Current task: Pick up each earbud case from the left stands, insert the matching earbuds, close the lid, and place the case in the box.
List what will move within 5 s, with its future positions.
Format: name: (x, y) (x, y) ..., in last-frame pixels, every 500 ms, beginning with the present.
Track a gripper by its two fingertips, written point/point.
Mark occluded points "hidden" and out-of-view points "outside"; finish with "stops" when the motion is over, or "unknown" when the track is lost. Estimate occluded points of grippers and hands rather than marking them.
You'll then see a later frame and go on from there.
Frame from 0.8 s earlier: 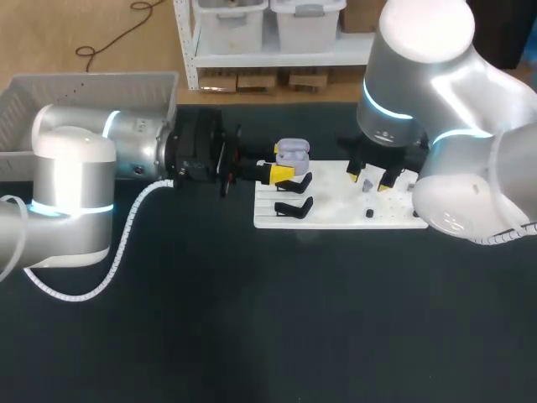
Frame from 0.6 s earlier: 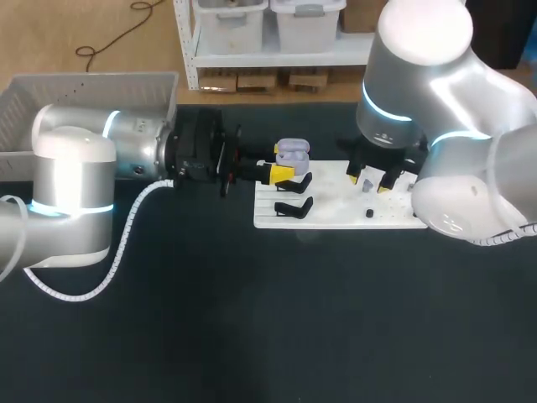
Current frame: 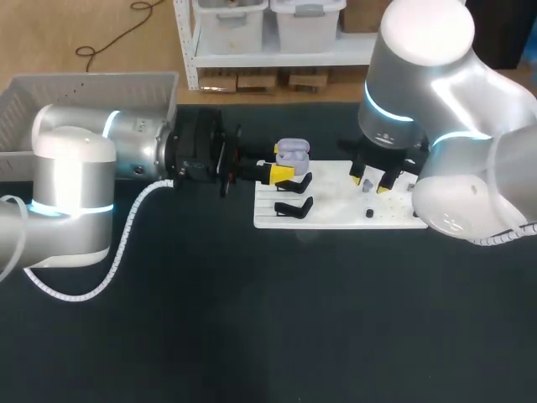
lavender earbud: (368, 186) (368, 186) (367, 185) (367, 175) (360, 151) (328, 129) (305, 129) (291, 140) (287, 143) stops
robot's right gripper: (362, 183)/(380, 190) (362, 185)/(376, 190) (364, 184)/(372, 187) (364, 176)/(373, 178) (363, 148)/(372, 150) (336, 118)/(346, 119) (296, 129)/(306, 130) (282, 143)/(292, 142) (282, 145)/(292, 144) (283, 141)/(293, 140) (282, 146)/(291, 144)

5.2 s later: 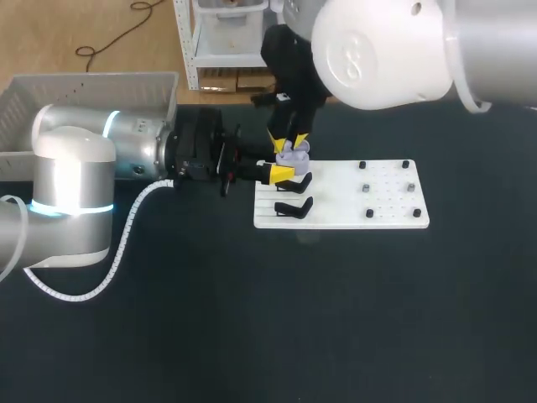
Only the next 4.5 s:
lavender earbud case: (293, 157) (293, 157) (293, 157) (293, 157) (293, 157) (293, 157) (293, 158) (293, 161) (267, 143) (235, 120)
robot's left gripper: (295, 159)/(293, 170) (295, 159)/(293, 170) (295, 159)/(293, 170) (295, 159)/(293, 169) (295, 159)/(293, 170) (295, 159)/(293, 170) (295, 159)/(293, 170) (295, 159)/(293, 170) (291, 153)/(290, 163) (234, 118)/(235, 127)
robot's right gripper: (281, 148)/(290, 146) (283, 152)/(292, 150) (281, 152)/(290, 150) (272, 151)/(292, 147) (277, 120)/(332, 113) (303, 123)/(358, 124) (302, 140)/(356, 141) (299, 145)/(354, 145) (308, 94)/(367, 96) (332, 104)/(391, 107)

